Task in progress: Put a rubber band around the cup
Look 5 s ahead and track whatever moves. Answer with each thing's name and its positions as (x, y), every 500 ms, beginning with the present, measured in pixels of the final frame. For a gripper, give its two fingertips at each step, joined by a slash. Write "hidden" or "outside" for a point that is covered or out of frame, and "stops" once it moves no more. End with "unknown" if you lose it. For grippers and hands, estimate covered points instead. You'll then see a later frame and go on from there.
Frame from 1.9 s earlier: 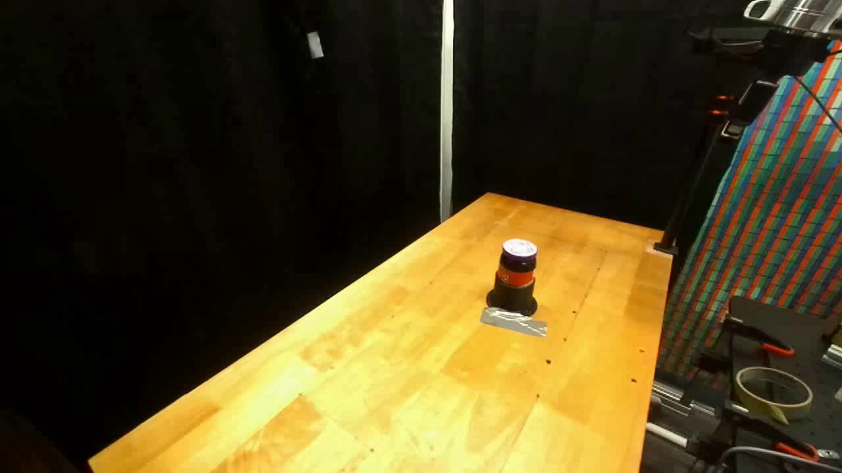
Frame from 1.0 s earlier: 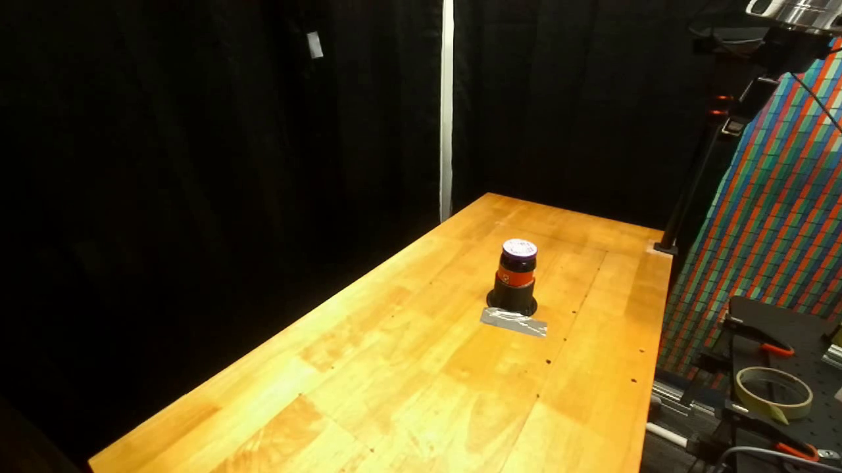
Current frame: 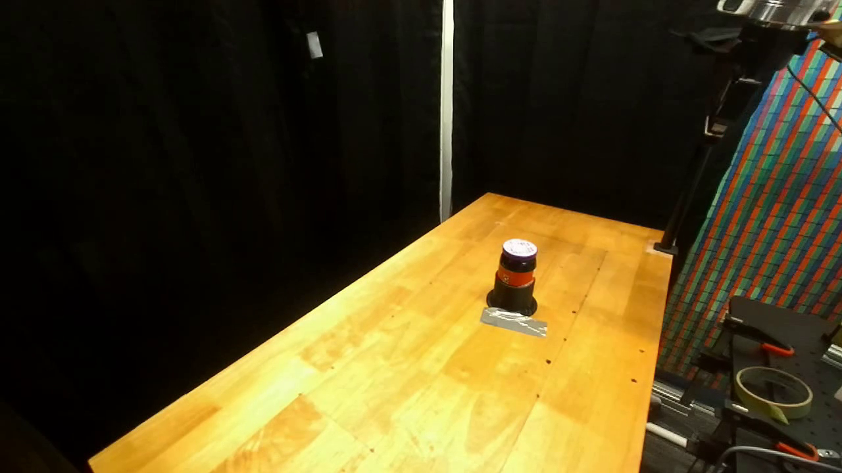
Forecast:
thin rubber band: (712, 130) (640, 142) (562, 181) (537, 206) (513, 231) (506, 246) (509, 254) (511, 253) (517, 248) (524, 245) (531, 252)
gripper: (709, 127)/(708, 143) (636, 134)/(634, 156) (570, 177)/(555, 197) (541, 206)/(521, 223) (527, 226)/(505, 244) (519, 240)/(496, 259) (521, 248)/(499, 268) (527, 248)/(505, 268) (532, 244)/(510, 264) (543, 240)/(521, 259) (562, 248)/(541, 268)

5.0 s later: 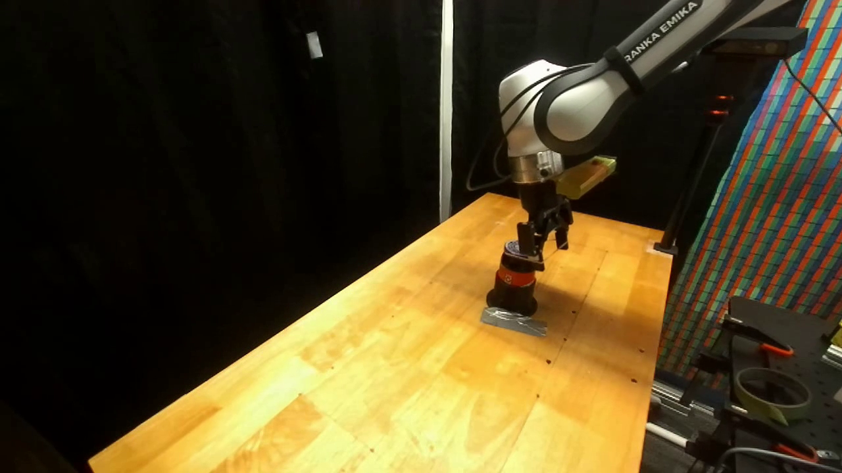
thin rubber band: (531, 252) (531, 254) (531, 255) (530, 256) (529, 256) (529, 256) (528, 256) (528, 258) (526, 262) (521, 264) (518, 263)
gripper: (562, 248)/(541, 268) (570, 257)/(547, 276) (569, 264)/(549, 277) (560, 273)/(555, 276) (556, 267)/(552, 269) (552, 263)/(549, 265) (551, 266)/(547, 268) (554, 266)/(550, 269) (548, 278)/(544, 281) (538, 284)/(533, 287) (524, 275)/(520, 278)

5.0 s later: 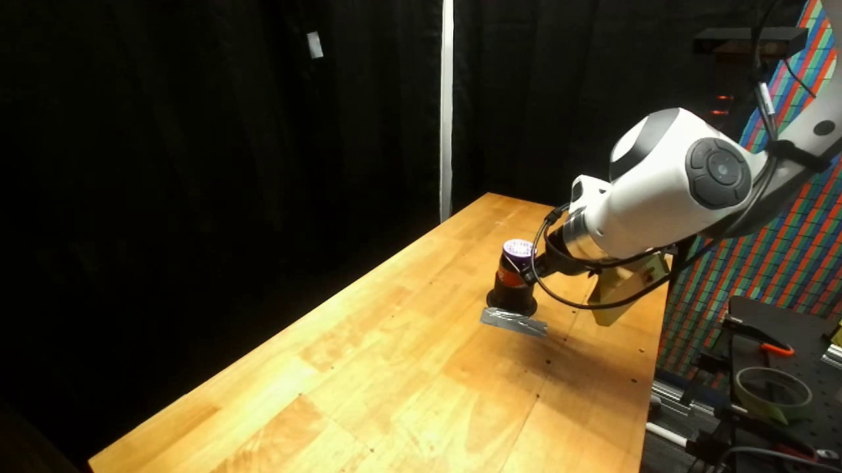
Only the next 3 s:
gripper: (524, 275)/(520, 278) (526, 275)/(521, 279) (533, 268)/(529, 270) (539, 256)/(535, 257) (551, 262)/(545, 263) (604, 289)/(584, 307) (629, 301)/(611, 338)

